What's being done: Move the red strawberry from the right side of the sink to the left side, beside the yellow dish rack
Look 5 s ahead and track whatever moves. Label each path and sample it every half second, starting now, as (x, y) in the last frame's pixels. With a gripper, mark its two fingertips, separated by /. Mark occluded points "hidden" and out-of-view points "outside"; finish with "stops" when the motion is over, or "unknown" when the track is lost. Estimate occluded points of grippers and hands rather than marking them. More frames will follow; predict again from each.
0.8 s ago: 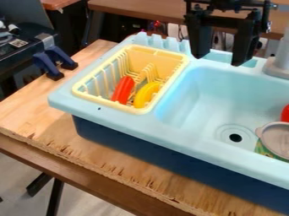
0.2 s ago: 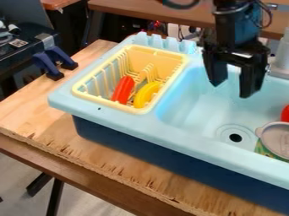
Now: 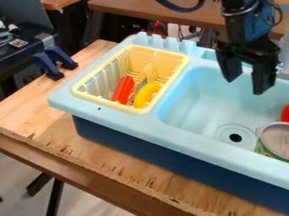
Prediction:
red strawberry: (287, 116) (287, 116) (287, 116) (287, 116) (287, 116) (287, 117) (287, 117) (275, 102) (238, 82) (224, 94) (215, 103)
black robot gripper: (230, 81)/(258, 93) (249, 94)/(277, 105) (264, 110)/(287, 121) (267, 119)/(287, 131) (270, 120)/(287, 132) (273, 122)/(287, 134) (275, 123)/(287, 137) (261, 105)/(285, 121) (224, 86)/(250, 99) (210, 99)/(234, 110) (200, 107)/(226, 118)

